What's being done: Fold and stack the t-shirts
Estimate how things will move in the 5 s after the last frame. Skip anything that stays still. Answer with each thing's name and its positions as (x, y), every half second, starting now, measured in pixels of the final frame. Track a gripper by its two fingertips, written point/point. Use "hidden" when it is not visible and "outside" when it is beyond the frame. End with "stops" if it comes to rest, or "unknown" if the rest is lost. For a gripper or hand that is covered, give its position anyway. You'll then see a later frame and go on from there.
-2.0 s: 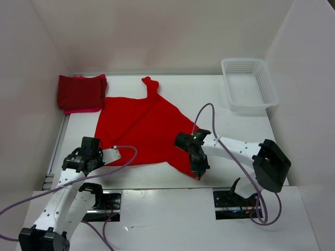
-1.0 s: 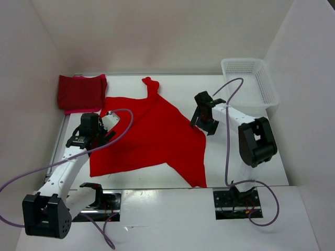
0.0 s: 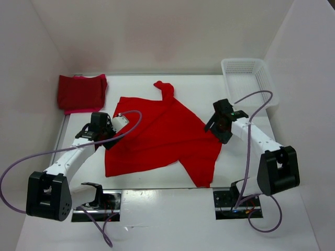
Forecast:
red t-shirt: (161, 136) (161, 136) (161, 136) (152, 146) (140, 157) (140, 157) (141, 157) (141, 156) (150, 132) (160, 105) (164, 100)
robot's left gripper: (99, 129)/(111, 141) (99, 130)/(110, 142) (97, 131)/(108, 143) (97, 131)/(108, 143) (96, 130)/(108, 142) (109, 93)/(121, 104) (121, 107)/(132, 116) (126, 113)/(126, 113) (104, 85)/(104, 85) (81, 68)/(81, 68) (65, 56)/(65, 56)
robot's right gripper: (207, 132)/(218, 140) (184, 110)/(195, 113) (187, 112)/(187, 112) (160, 135)/(160, 135) (149, 157)/(160, 152) (181, 111)/(192, 113) (176, 121)/(189, 123) (179, 121)/(179, 121) (205, 91)/(205, 91) (247, 75)/(247, 75) (271, 65)/(271, 65)

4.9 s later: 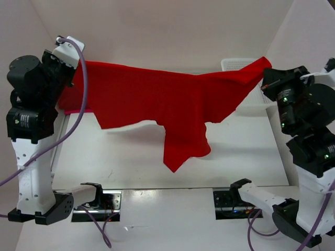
red t-shirt: (165, 100) (158, 100) (153, 101) (157, 108) (160, 116) (160, 118) (158, 118) (157, 121) (156, 123) (156, 119) (155, 124)
robot's left gripper: (68, 58)/(68, 58) (69, 47)/(69, 47) (74, 40)/(74, 40) (56, 42)/(56, 42) (71, 46)/(71, 46) (103, 71)/(103, 71) (114, 79)/(114, 79) (111, 81)/(111, 81) (113, 76)/(113, 76) (115, 68)/(115, 68) (116, 98)/(116, 98)
robot's right gripper: (268, 68)/(268, 68) (257, 45)/(257, 45) (253, 47)/(253, 47) (313, 58)/(313, 58) (280, 47)/(280, 47) (218, 61)/(218, 61) (211, 70)/(211, 70) (207, 97)/(207, 97) (216, 108)/(216, 108) (217, 89)/(217, 89) (211, 115)/(211, 115)

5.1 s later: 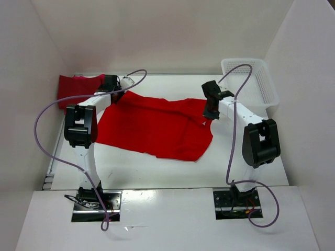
robot's left gripper: (114, 97)/(114, 97) (112, 99)/(112, 99) (111, 90)/(111, 90) (111, 91)/(111, 91) (105, 95)/(114, 104) (96, 87)/(108, 93) (94, 108)/(107, 113) (94, 109)/(108, 114) (93, 127)/(107, 132) (93, 138)/(106, 144) (103, 144)/(103, 144)
robot's right gripper: (209, 119)/(209, 119) (202, 129)/(202, 129) (198, 127)/(198, 127) (193, 135)/(193, 135) (188, 135)/(200, 138) (201, 134)/(213, 140) (208, 140)/(212, 142) (209, 120)/(219, 127) (198, 130)/(212, 136) (195, 148)/(209, 155) (197, 145)/(197, 145)

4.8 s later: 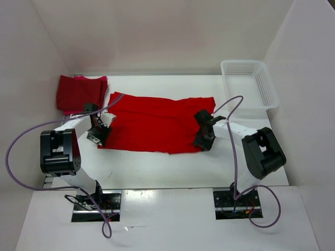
red t-shirt: (157, 124) (154, 120) (156, 118) (154, 118) (154, 117) (152, 115) (152, 115) (152, 115) (153, 116) (156, 120) (159, 121)
robot's left gripper: (98, 143)/(104, 146) (104, 135)/(104, 135) (106, 126)/(106, 126) (101, 130)/(105, 131) (102, 131)/(105, 133) stops
robot's right gripper: (196, 147)/(202, 150) (189, 128)/(189, 128) (176, 115)/(186, 119) (195, 124)/(196, 125) (189, 133)/(198, 135) (184, 125)/(193, 127) (184, 125)/(191, 126) (187, 124)/(188, 124) (188, 122)/(188, 122) (194, 132)/(194, 132) (193, 123)/(201, 126)

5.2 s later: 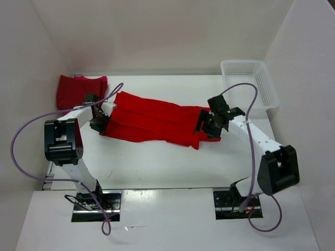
red t-shirt: (159, 121) (159, 121) (159, 122) (160, 130) (158, 140) (160, 139) (161, 137) (159, 138) (157, 139) stops
robot's left gripper: (102, 132)/(105, 133) (102, 132)/(107, 134) (106, 134)/(106, 134) (99, 142)/(99, 142) (97, 140)/(97, 140) (101, 122)/(101, 122) (106, 109)/(106, 109) (103, 124)/(103, 124) (97, 134)/(97, 134) (94, 138)/(94, 138) (94, 132)/(94, 132)
robot's right gripper: (194, 133)/(206, 138) (187, 145)/(200, 149) (192, 147)/(192, 147) (195, 168)/(195, 168) (199, 176)/(199, 176) (201, 162)/(201, 162) (203, 157)/(203, 157) (201, 159)/(201, 159) (194, 178)/(194, 178) (186, 192)/(186, 192) (187, 185)/(187, 185)

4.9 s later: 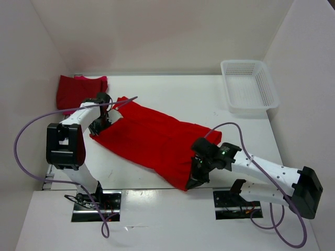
red t-shirt: (157, 142) (162, 140) (164, 139) (164, 137) (164, 135) (163, 134) (163, 134) (161, 132) (164, 129) stops
robot's left gripper: (93, 135)/(93, 135) (105, 118)/(105, 118) (112, 112)/(112, 112) (114, 107)/(114, 107) (108, 102)/(118, 112) (95, 115)/(107, 121) (102, 114)/(112, 118) (110, 120)/(110, 120) (106, 134)/(106, 134) (92, 115)/(105, 121) (157, 100)/(162, 115)
robot's right gripper: (186, 188)/(186, 188) (197, 167)/(197, 167) (205, 157)/(205, 157) (210, 148)/(210, 148) (205, 131)/(217, 138) (205, 148)/(219, 157) (200, 163)/(212, 173) (202, 165)/(202, 165) (215, 142)/(217, 143) (217, 132)/(226, 138) (216, 141)/(225, 149)

